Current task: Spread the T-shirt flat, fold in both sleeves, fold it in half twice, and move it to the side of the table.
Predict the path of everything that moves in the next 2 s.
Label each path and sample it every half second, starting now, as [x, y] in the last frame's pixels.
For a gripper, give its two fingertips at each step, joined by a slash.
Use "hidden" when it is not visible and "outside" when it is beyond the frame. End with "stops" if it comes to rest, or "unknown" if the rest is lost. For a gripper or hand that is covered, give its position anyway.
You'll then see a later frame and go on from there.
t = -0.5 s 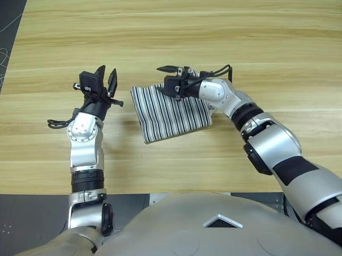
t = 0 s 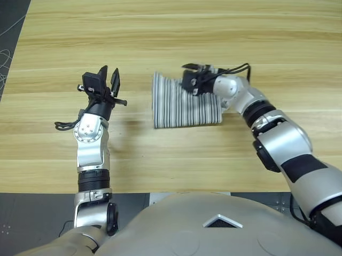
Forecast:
folded striped T-shirt: [186, 100] [280, 78] [292, 79] [297, 79] [297, 79]
left gripper: [106, 66]/[117, 68] [87, 73]/[99, 74] [103, 23]/[116, 24] [120, 21]/[134, 23] [124, 33]/[144, 36]
right gripper: [180, 84]/[182, 66] [301, 76]/[318, 74] [297, 22]/[323, 21] [269, 12]/[294, 10] [248, 23]/[273, 21]

